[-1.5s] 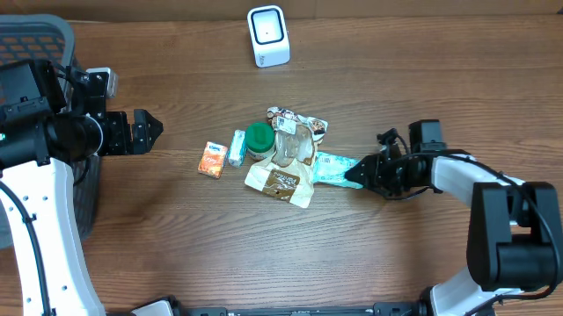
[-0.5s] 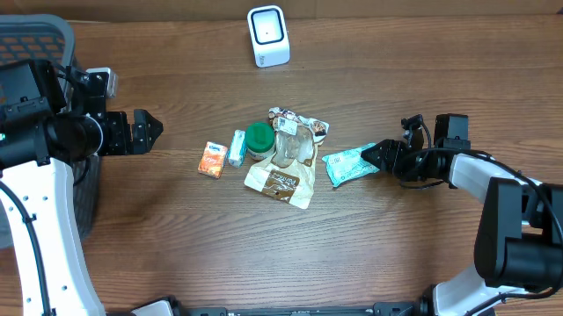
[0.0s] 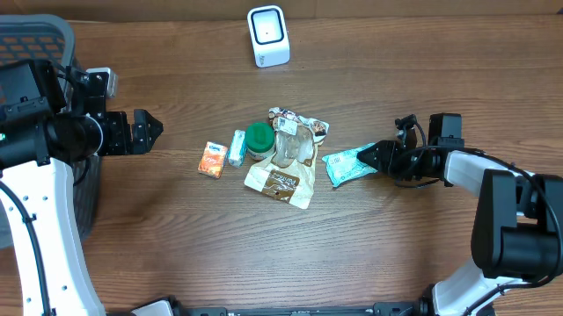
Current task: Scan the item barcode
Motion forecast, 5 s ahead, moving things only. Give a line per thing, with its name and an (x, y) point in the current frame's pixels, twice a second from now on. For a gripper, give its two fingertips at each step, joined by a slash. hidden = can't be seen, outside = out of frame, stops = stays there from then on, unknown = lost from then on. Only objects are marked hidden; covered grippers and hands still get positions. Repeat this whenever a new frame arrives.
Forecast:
teal wipes packet: (351, 164) (349, 164) (347, 164) (354, 128) (335, 116) (309, 73) (283, 31) (267, 7) (264, 13) stops
robot's right gripper: (359, 158)/(369, 162) (357, 155)/(365, 158) (360, 158)/(361, 159) (381, 113)/(382, 113) (349, 111)/(350, 111) (333, 113)/(335, 113) (319, 48)/(321, 48) (281, 2)/(283, 1) (269, 11)/(270, 10) (266, 15)/(266, 14) (266, 15)/(266, 14)

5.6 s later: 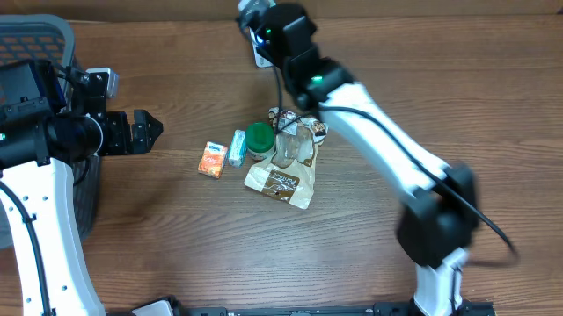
teal wipes packet: (264, 9) (337, 94) (383, 142) (396, 151) (397, 151) stops
beige and brown snack pouch: (287, 157) (287, 157) (287, 157) (287, 157) (287, 157) (287, 157) (287, 157) (289, 156) (292, 153) (298, 152) (296, 156)
robot's right gripper: (281, 18)/(282, 17) (358, 95)/(360, 95) (406, 141)/(407, 142) (408, 144)/(409, 145) (398, 141)/(429, 160) (372, 123)/(405, 137) (278, 155)/(311, 148) (257, 186)/(289, 160) (273, 184)/(295, 162) (284, 167)/(285, 167) (276, 162)/(276, 162)

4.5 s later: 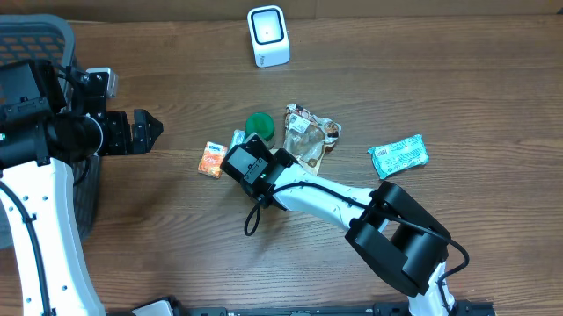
beige and brown snack pouch: (298, 152) (296, 156) (297, 162) (307, 169) (312, 173) (313, 175) (314, 176) (314, 176) (315, 177) (317, 183) (320, 188)
robot's right gripper: (285, 168)/(285, 167) (274, 161)/(274, 161) (295, 160)/(295, 160) (301, 172)/(301, 172) (314, 179)/(314, 179) (297, 196)/(321, 159) (332, 154)/(366, 150) (337, 167)/(360, 170) (336, 163)/(349, 166) (330, 166)/(333, 166) (343, 177)/(343, 177)

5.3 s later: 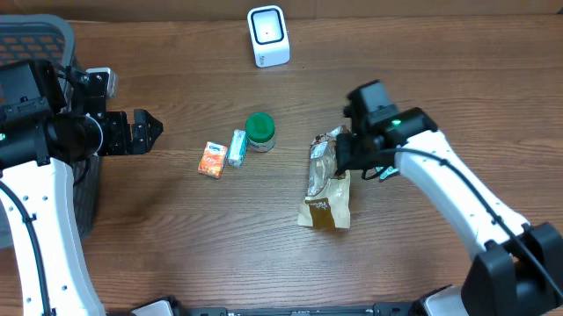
beige and brown snack pouch: (327, 179) (314, 199) (302, 205) (302, 205) (302, 205) (301, 205) (301, 205) (293, 206) (282, 208) (281, 199) (289, 171)
robot's right gripper: (345, 160)/(345, 160) (322, 179)/(327, 177) (317, 168)/(340, 165) (315, 174)/(341, 171) (304, 183)/(328, 179) (299, 188)/(321, 184) (300, 192)/(322, 187) (298, 198)/(316, 194) (289, 199)/(294, 198) (302, 198)/(302, 198) (301, 161)/(301, 161)

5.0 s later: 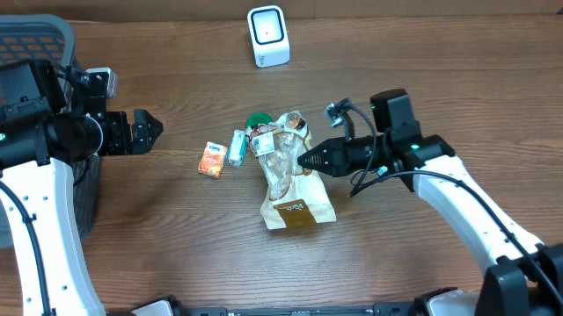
beige and brown snack pouch: (289, 171) (309, 153) (321, 137) (330, 87) (324, 51) (311, 35) (302, 27) (297, 34) (300, 35) (312, 36) (337, 60)
robot's right gripper: (301, 161)/(301, 161) (324, 144)/(324, 144) (329, 126)/(329, 126) (329, 102)/(329, 102) (324, 46)/(325, 46) (307, 20)/(307, 20) (302, 28)/(302, 28) (298, 40)/(298, 39) (300, 38)/(300, 38) (306, 34)/(306, 34) (340, 62)/(340, 62)

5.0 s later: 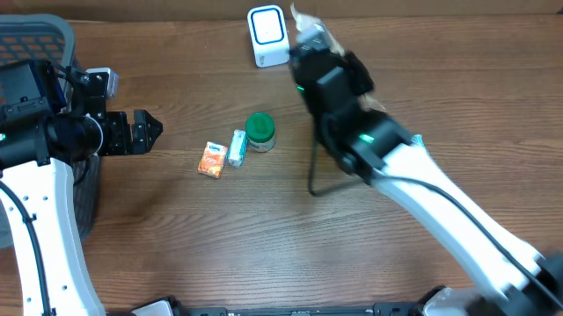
teal wipes packet: (398, 155) (398, 155) (398, 155) (398, 155) (398, 155) hidden hidden (442, 151) hidden (442, 151) (442, 151)
beige and brown snack pouch: (337, 60) (390, 131) (387, 162) (386, 162) (386, 162) (403, 160) (446, 152) (452, 151) stops
robot's right gripper: (340, 62)/(340, 62) (398, 123)/(398, 123) (416, 153)/(419, 155) (418, 130)/(449, 151) (351, 137)/(368, 139) (371, 163)/(383, 166) (410, 162)/(425, 168) (349, 108)/(378, 112) (256, 117)/(293, 107) (237, 136)/(272, 123) (246, 142)/(276, 128)

